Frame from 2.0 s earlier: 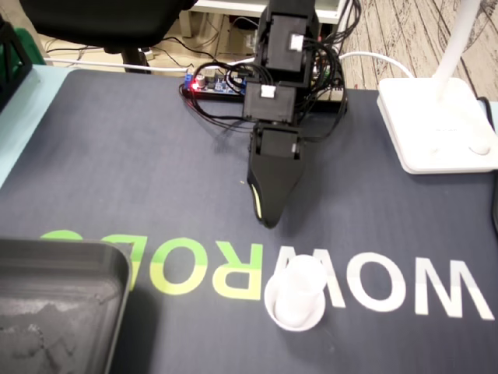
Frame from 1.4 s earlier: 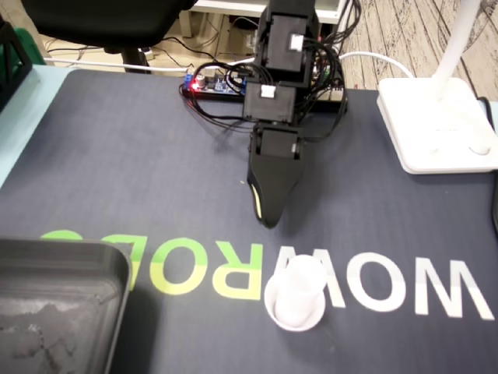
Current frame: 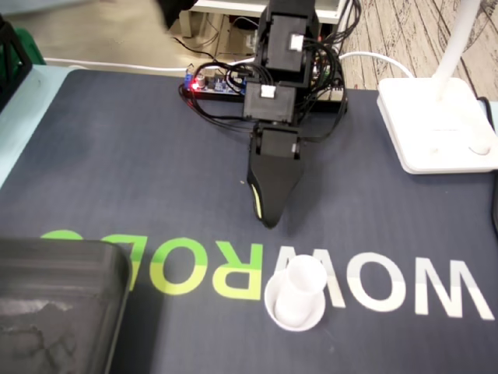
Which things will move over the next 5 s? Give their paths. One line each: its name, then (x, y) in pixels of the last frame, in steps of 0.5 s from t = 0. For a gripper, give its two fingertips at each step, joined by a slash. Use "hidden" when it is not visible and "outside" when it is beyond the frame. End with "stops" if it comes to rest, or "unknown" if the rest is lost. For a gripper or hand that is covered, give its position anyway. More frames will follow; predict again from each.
black robot gripper: (264, 223)/(270, 227) (264, 223)/(270, 227) (264, 223)/(270, 227) (265, 223)/(271, 227) (267, 224)/(281, 227) (267, 228)/(299, 228) (263, 218)/(338, 203) (269, 225)/(364, 218) (267, 270)/(352, 267) (266, 294)/(345, 292) (268, 317)/(341, 315)

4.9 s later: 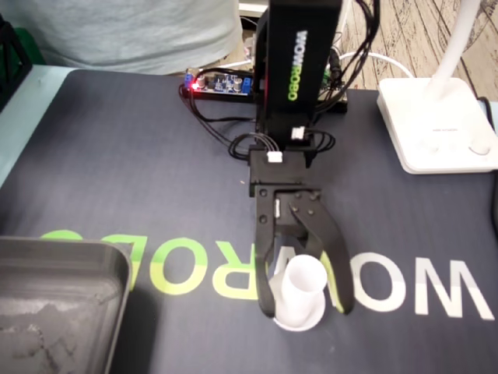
tall white plastic tube: (300, 291) (295, 291) (285, 288) (276, 284) (274, 280) (244, 275) (117, 300) hidden hidden hidden (180, 254)
wide white cup: (295, 300) (295, 300) (288, 296) (281, 293) stops
black robot gripper: (270, 316)/(345, 313) (258, 322)/(324, 323) (258, 322)/(310, 324) (258, 322)/(295, 325) (258, 319)/(294, 323) (217, 320)/(255, 325) (56, 360)/(82, 372) outside outside outside (128, 295)/(133, 286)

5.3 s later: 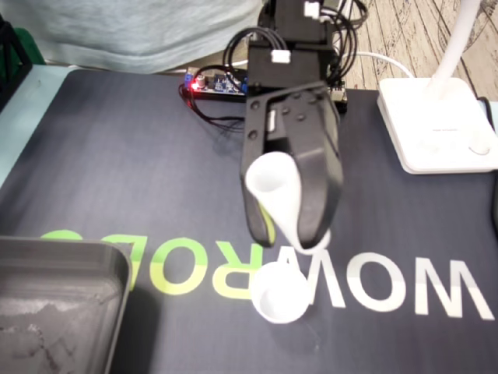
tall white plastic tube: (288, 203) (272, 261) (275, 284) (272, 295) stops
wide white cup: (280, 292) (280, 292) (279, 293) (272, 300) (268, 304) stops
black robot gripper: (268, 245)/(307, 247) (250, 304)/(291, 310) (255, 330)/(292, 336) (252, 341)/(288, 346) (251, 343)/(306, 348) (259, 281)/(319, 273) (262, 231)/(302, 221) (259, 225)/(267, 228) stops

